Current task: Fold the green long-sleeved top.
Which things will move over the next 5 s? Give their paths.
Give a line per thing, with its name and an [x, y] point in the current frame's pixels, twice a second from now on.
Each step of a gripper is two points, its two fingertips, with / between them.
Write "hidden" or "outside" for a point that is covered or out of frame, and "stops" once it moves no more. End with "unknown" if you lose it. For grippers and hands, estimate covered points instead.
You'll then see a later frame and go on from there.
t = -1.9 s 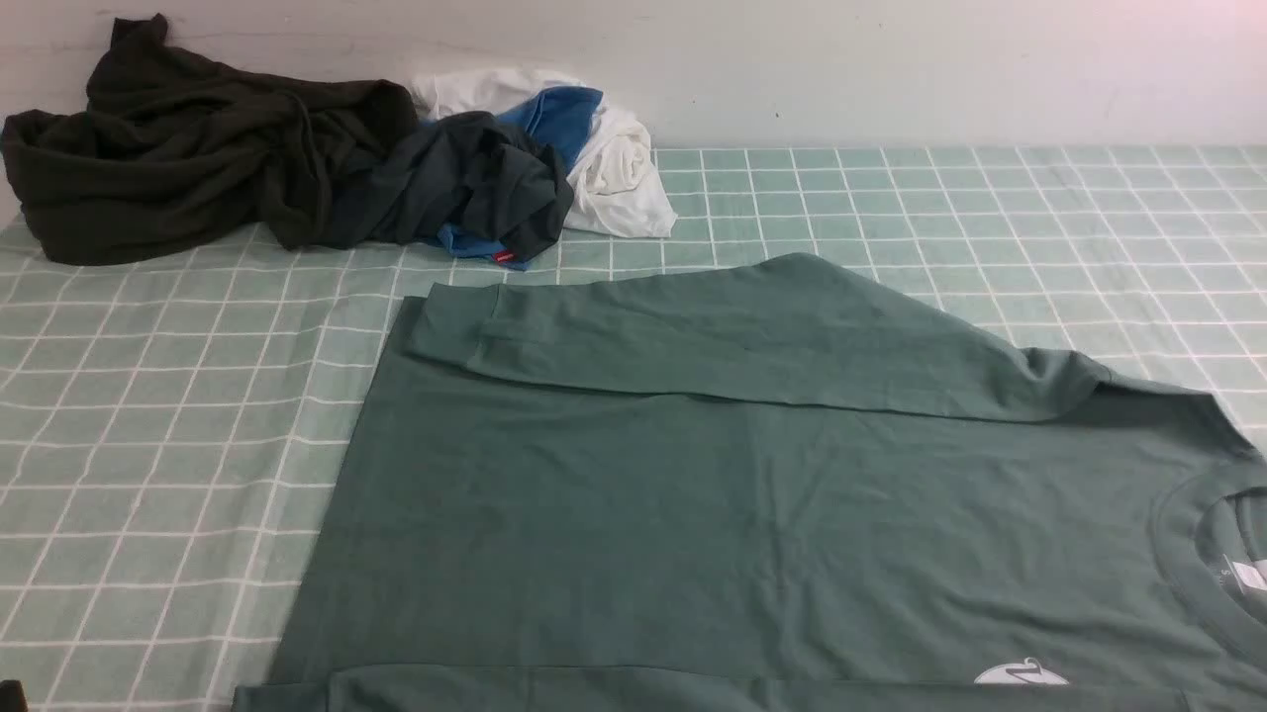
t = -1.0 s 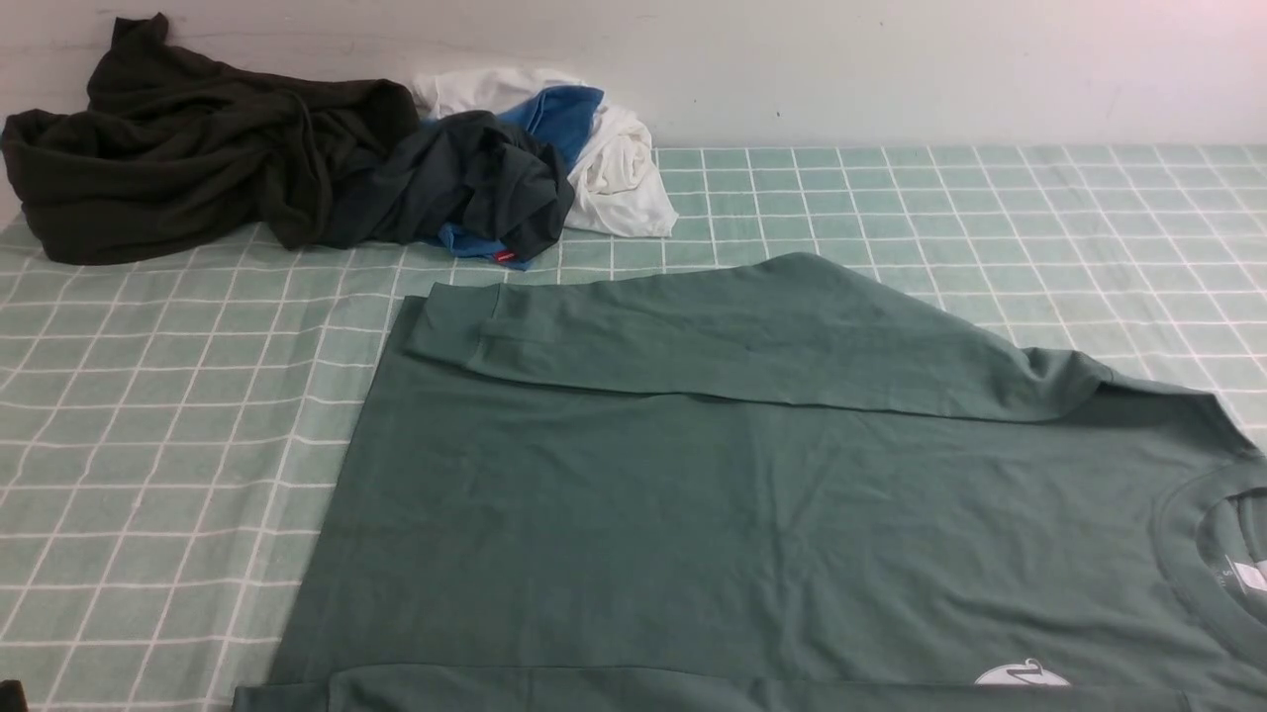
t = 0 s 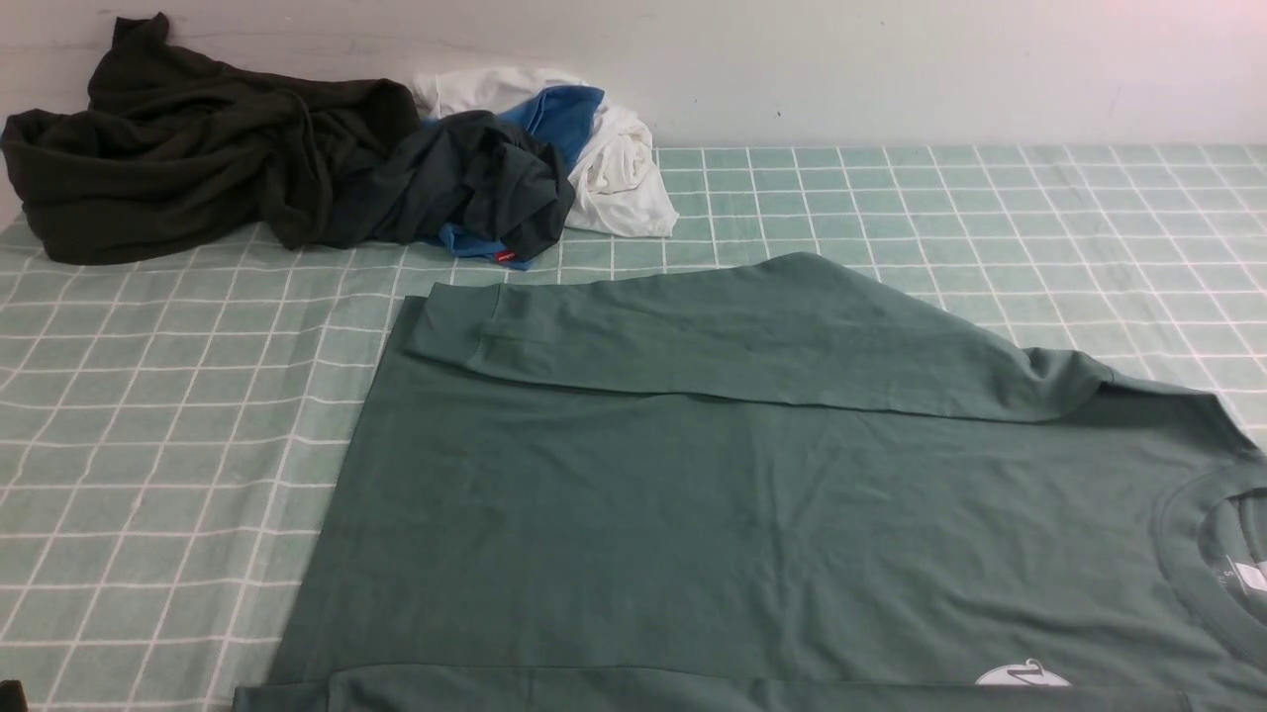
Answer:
robot's left gripper: [12, 703]/[13, 703] [12, 703]/[13, 703] [91, 702]/[91, 702] [138, 667]/[138, 667] [101, 612]/[102, 612] [10, 534]/[10, 534] [310, 664]/[337, 698] [350, 676]/outside [424, 509]/[426, 511] [462, 409]/[466, 414] [421, 273]/[475, 300]
robot's right gripper: outside outside outside outside outside outside outside outside [1146, 678]/[1146, 678] [1229, 600]/[1229, 600] [1207, 588]/[1207, 588]

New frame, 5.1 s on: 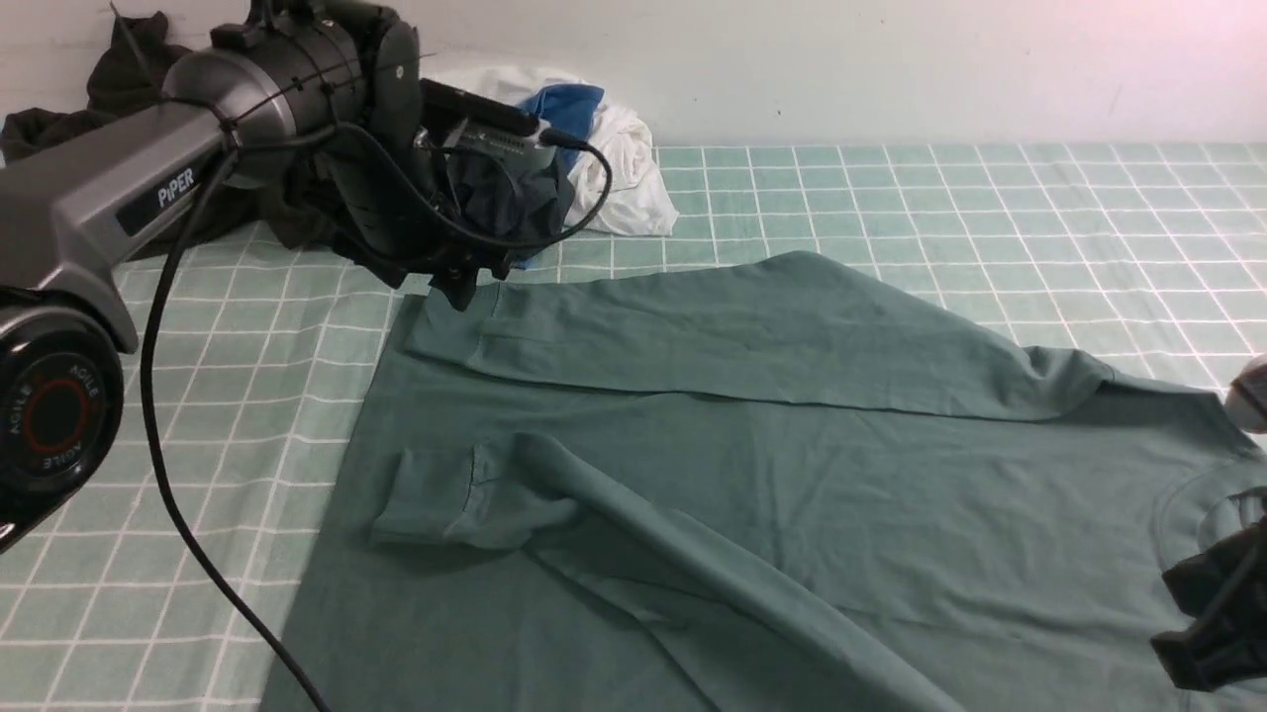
green long-sleeved top: [768, 522] [768, 522] [765, 517] [752, 494] [756, 532] stops
robot's left gripper: [409, 280]/[464, 300] [426, 315]/[470, 328] [453, 292]/[458, 294] [421, 225]/[428, 227] [319, 647]/[348, 658] outside outside outside outside outside outside
robot's right gripper: [1190, 589]/[1190, 589] [1159, 611]/[1159, 611] [1157, 609]/[1157, 609] [1163, 577]/[1163, 577] [1160, 602]/[1160, 602] outside outside [1121, 710]/[1121, 710] [1121, 710]/[1121, 710] outside outside

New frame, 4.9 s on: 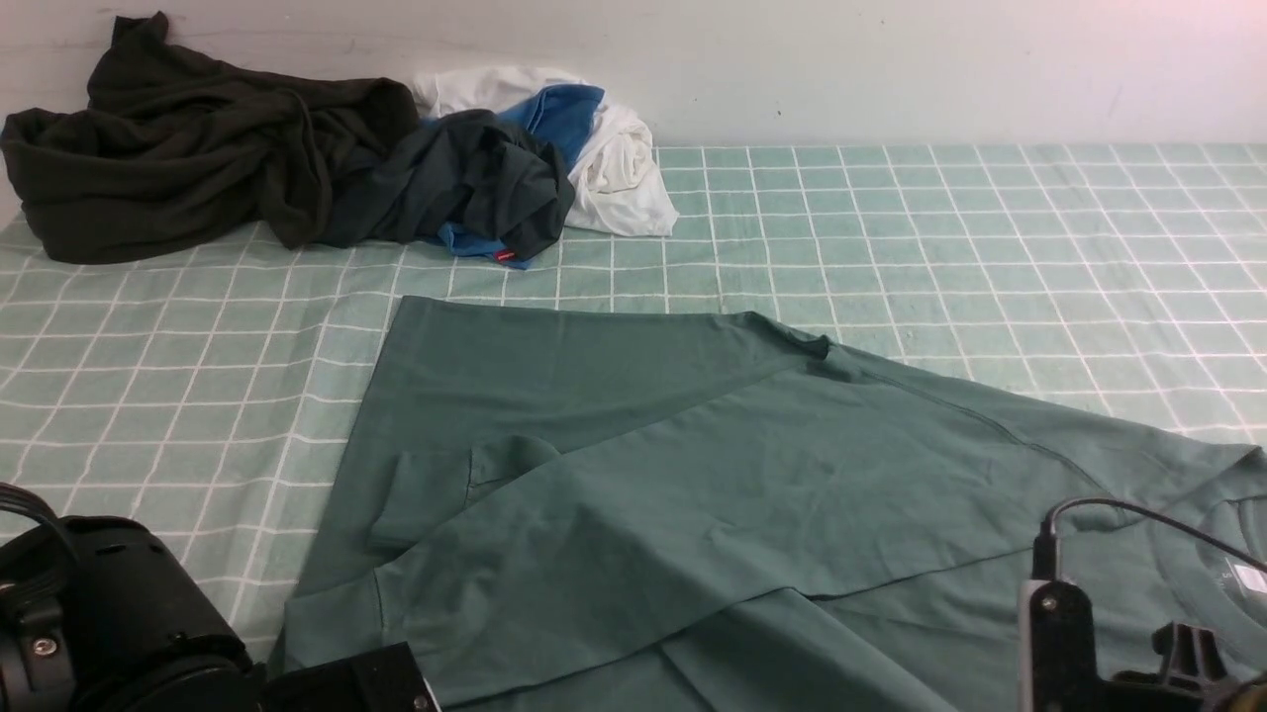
green long-sleeved top: [756, 540] [756, 540] [750, 520] [717, 421] [755, 423] [762, 423] [762, 423] [776, 412] [800, 394] [824, 376] [637, 401]
robot's left gripper: outside outside [279, 701]/[281, 705] [323, 281]/[325, 283] [375, 284]/[385, 294] [421, 268]/[461, 287] [401, 451]/[401, 451] [406, 451]/[406, 451] [383, 331]/[383, 332] [177, 59]/[177, 59] [19, 169]/[19, 169]
robot's right gripper: outside outside [1084, 631]/[1084, 626] [998, 330]/[999, 327] [944, 275]/[967, 251] [1016, 482]/[1064, 460] [1224, 433]/outside [1221, 475]/outside [1230, 471]/[1240, 471] [1214, 133]/[1225, 130] [516, 286]/[524, 282]

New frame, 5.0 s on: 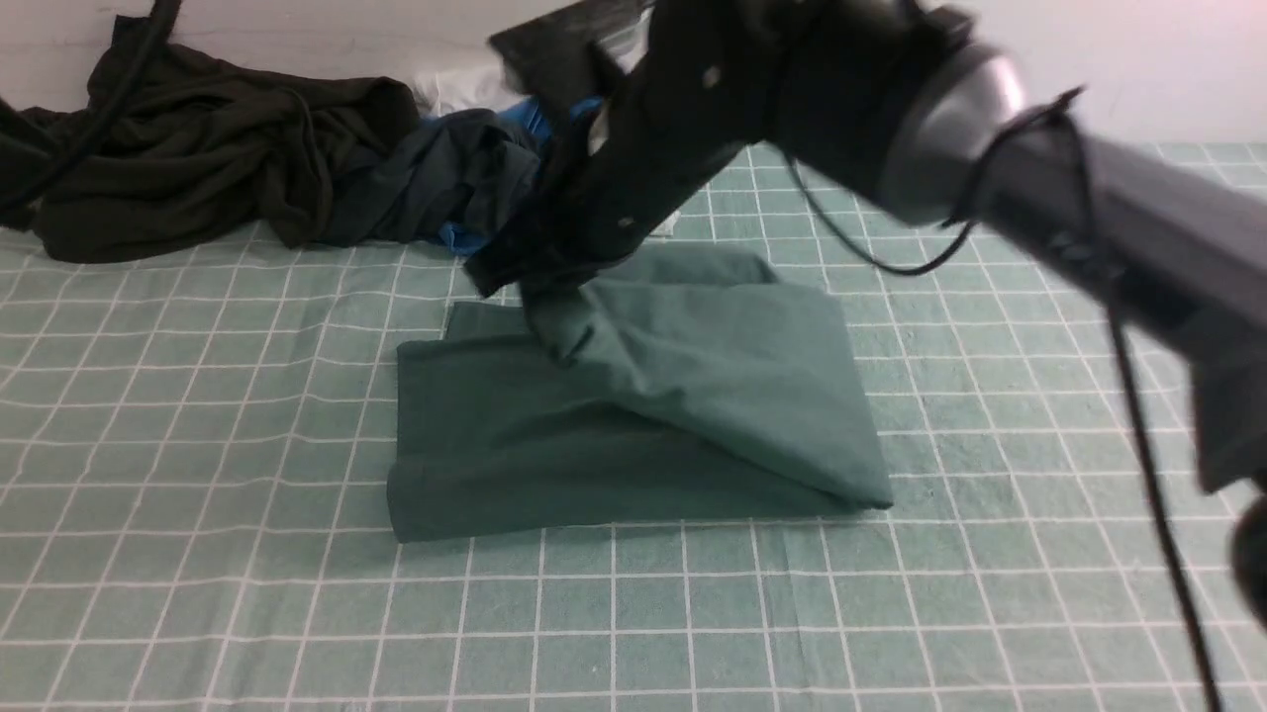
green long-sleeved top: [637, 401] [618, 421] stops
robot's left gripper: [19, 169]/[19, 169] outside outside outside outside outside outside outside outside outside outside
robot's right gripper: [516, 286]/[524, 282] [437, 315]/[492, 286] [502, 478]/[552, 438] [615, 301]/[665, 258] [928, 302]/[942, 287] outside outside outside outside stops

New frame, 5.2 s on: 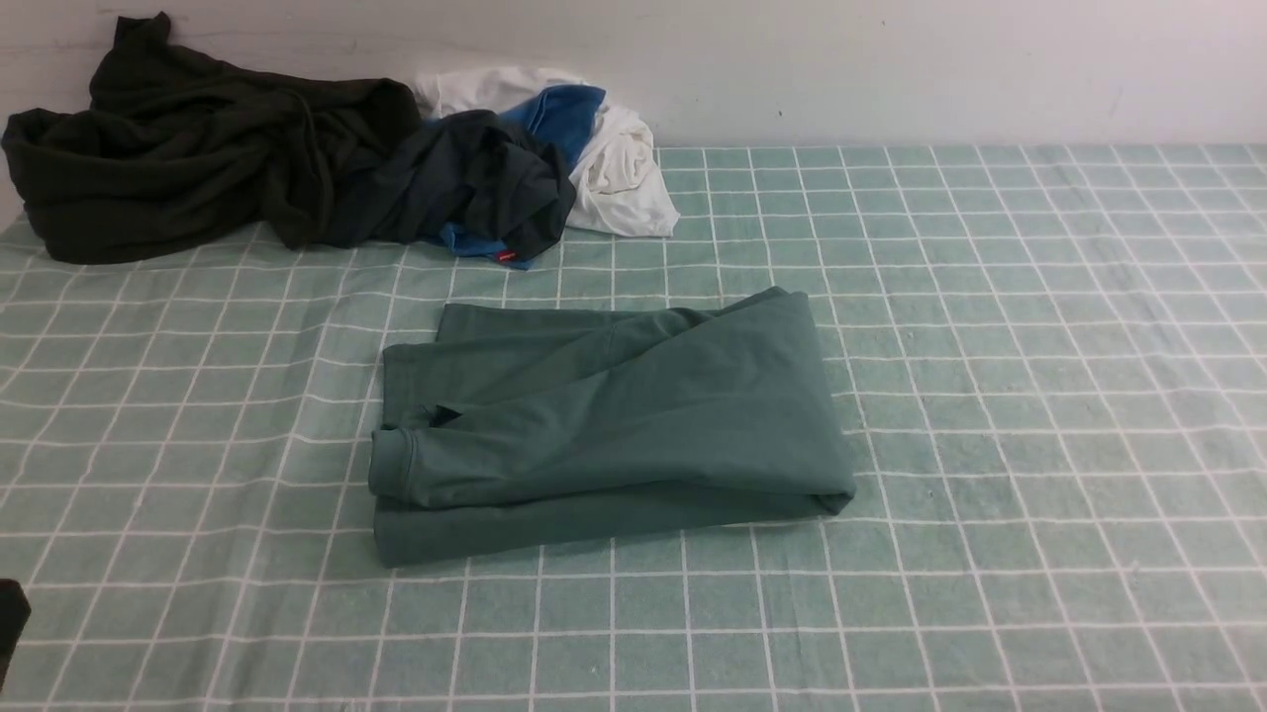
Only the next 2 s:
robot's left gripper: [15, 602]/[15, 602] [22, 703]/[23, 703] stops

